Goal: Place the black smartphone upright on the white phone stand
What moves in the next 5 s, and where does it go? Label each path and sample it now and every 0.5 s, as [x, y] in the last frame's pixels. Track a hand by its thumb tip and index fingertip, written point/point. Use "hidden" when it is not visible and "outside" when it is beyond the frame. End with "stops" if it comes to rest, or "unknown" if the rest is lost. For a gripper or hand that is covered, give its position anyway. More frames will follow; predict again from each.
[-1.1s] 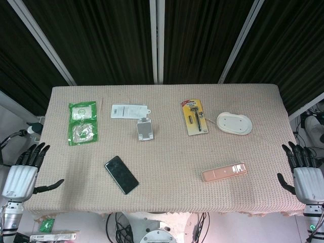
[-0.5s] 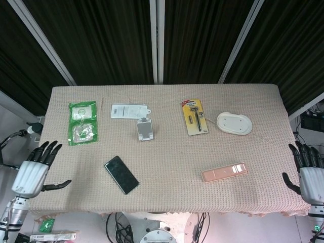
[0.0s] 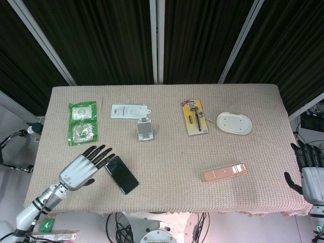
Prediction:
black smartphone: [121, 175] [121, 175] [121, 175] [121, 175] [121, 175] [121, 176] [122, 176] [124, 175] [124, 174] [121, 159] [123, 125]
left robot hand: [94, 180]/[115, 154] [115, 180]/[138, 169] [113, 179]/[137, 166] [113, 179]/[136, 166] [113, 179]/[132, 167] [113, 179]/[130, 168] [114, 179]/[130, 169] [115, 178]/[131, 168] [115, 177]/[131, 167] [112, 163]/[129, 155] [114, 128]/[135, 125]

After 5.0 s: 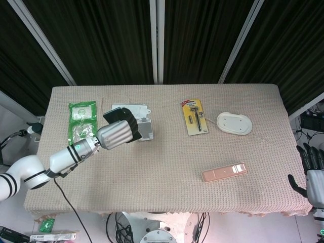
black smartphone: [123, 125] [137, 124] [141, 126] [143, 127] [145, 127] [144, 127] [144, 126] stops
left robot hand: [114, 128]/[135, 125] [127, 121]/[149, 124] [130, 122]/[152, 125] [132, 122]/[154, 126] [134, 123]/[156, 126] [134, 123]/[156, 127] [134, 124]/[157, 127] [134, 124]/[161, 127] [131, 127]/[163, 128] [117, 132]/[146, 130] [75, 159]/[73, 132]
right robot hand: [290, 175]/[297, 146] [295, 176]/[304, 147] [299, 177]/[310, 149] [302, 177]/[314, 149] [303, 177]/[316, 149] [305, 178]/[317, 149] [305, 178]/[318, 149] [306, 177]/[318, 149] [305, 177]/[317, 148] [304, 176]/[316, 148] [295, 179]/[302, 151]

